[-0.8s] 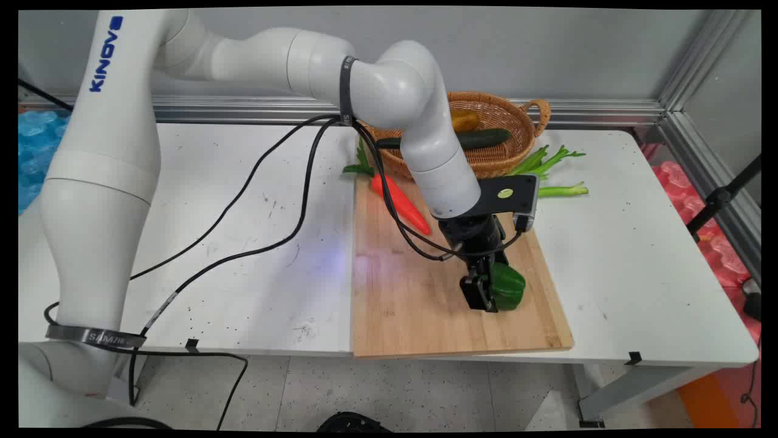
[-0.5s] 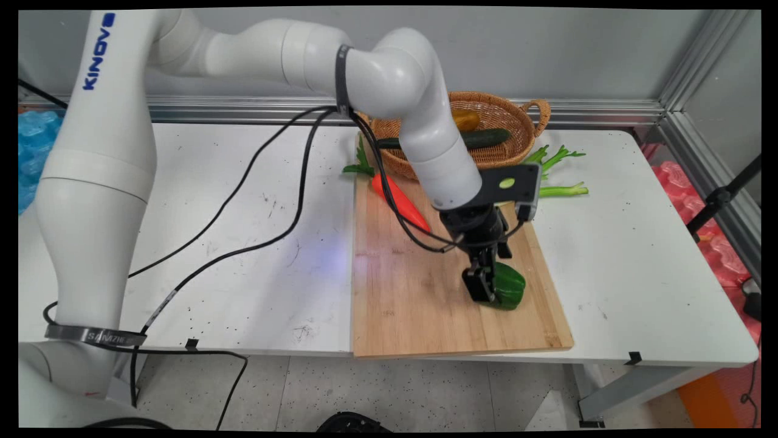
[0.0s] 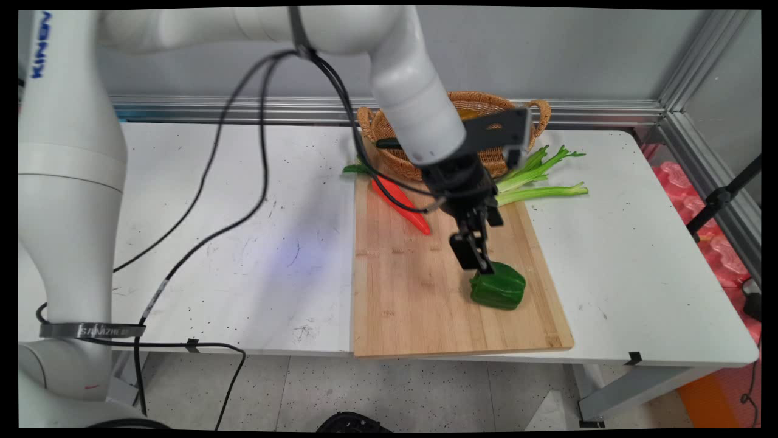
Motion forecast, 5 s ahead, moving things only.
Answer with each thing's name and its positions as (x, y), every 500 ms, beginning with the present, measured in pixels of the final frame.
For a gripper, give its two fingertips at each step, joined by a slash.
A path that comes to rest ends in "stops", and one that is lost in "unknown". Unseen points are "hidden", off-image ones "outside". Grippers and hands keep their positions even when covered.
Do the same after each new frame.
black two-finger gripper: (487, 271)/(497, 224) (439, 227)/(444, 182) (397, 184)/(397, 143) (395, 147)/(393, 118) (394, 111)/(390, 93) (407, 93)/(402, 82) (435, 100)/(430, 88) (450, 113)/(445, 100) (466, 125)/(460, 111) (470, 128)/(465, 115) (470, 119)/(466, 107)

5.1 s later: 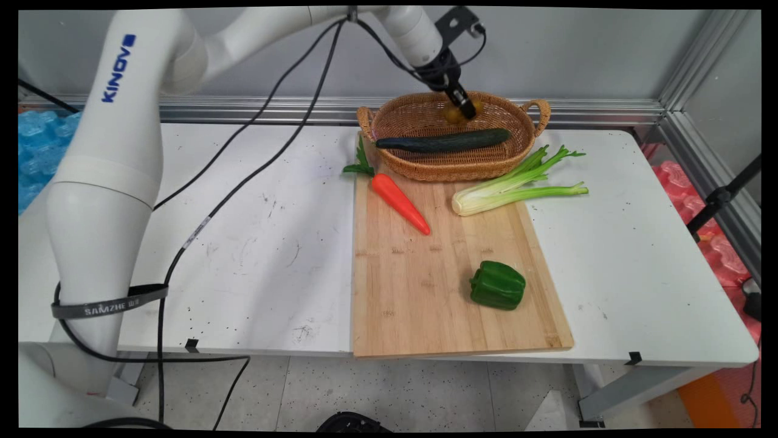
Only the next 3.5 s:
yellow-brown potato: (463, 111) (469, 103) (474, 94) (482, 101) (490, 137) (490, 173) (486, 201) (483, 227)
black two-finger gripper: (470, 116)/(467, 105) (478, 108)/(474, 96) (485, 100)/(480, 87) (494, 107)/(490, 93) (503, 144)/(498, 128) (503, 182)/(498, 165) (496, 208)/(492, 192) (490, 232)/(486, 218)

